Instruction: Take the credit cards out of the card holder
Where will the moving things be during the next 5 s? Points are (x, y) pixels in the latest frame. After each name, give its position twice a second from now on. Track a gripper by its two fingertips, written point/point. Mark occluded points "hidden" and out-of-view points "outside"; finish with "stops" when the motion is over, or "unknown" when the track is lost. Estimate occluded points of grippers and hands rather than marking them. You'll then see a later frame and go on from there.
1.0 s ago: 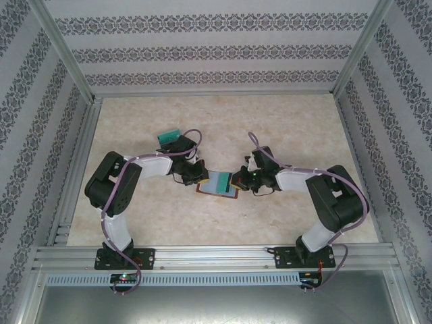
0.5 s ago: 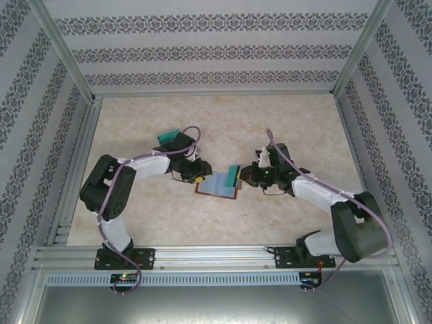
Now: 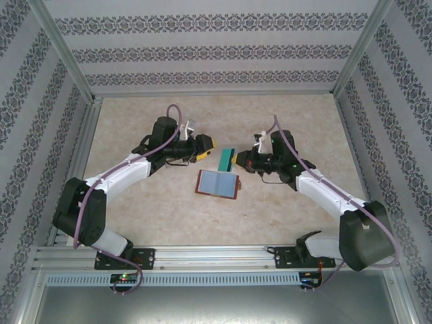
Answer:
teal card with black stripe: (226, 160) (222, 152) (221, 151) (219, 150) (205, 146) hidden hidden hidden hidden (171, 138) (170, 136)
robot's left gripper: (210, 152)/(216, 146) (214, 153)/(218, 148) (217, 152)/(219, 150) (218, 152)/(218, 152) (189, 145)/(189, 145) (169, 142)/(169, 143) (169, 141)/(169, 141) (169, 139)/(169, 139) (168, 138)/(169, 141) (163, 130)/(165, 135) (163, 123)/(167, 129)
robot's right gripper: (233, 161)/(233, 161) (229, 153)/(229, 153) (227, 153)/(227, 153) (225, 151)/(232, 159) (231, 157)/(245, 165) (232, 156)/(246, 163) (231, 157)/(245, 164) (229, 155)/(244, 162) stops

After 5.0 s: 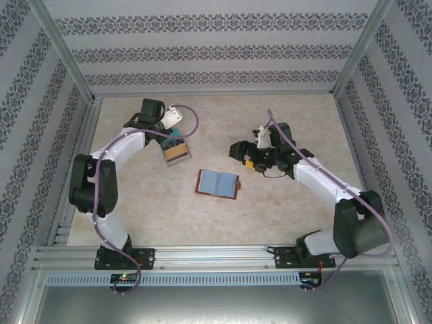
robot's left gripper: (163, 123)/(167, 130) (162, 123)/(169, 132) (161, 127)/(168, 135) (162, 130)/(169, 138) (163, 131)/(168, 137) (164, 131)/(168, 136) (163, 126)/(171, 134) (146, 117)/(167, 127) (111, 157)/(137, 151) (117, 168)/(141, 164) (121, 154)/(144, 151)
robot's right gripper: (228, 154)/(242, 163) (230, 153)/(244, 162) (232, 155)/(245, 164) (231, 156)/(245, 165) (231, 157)/(245, 166) (230, 157)/(245, 166) (230, 157)/(245, 166) (245, 151)/(261, 159) (280, 152)/(304, 157) (285, 151)/(309, 155) (287, 145)/(311, 148)

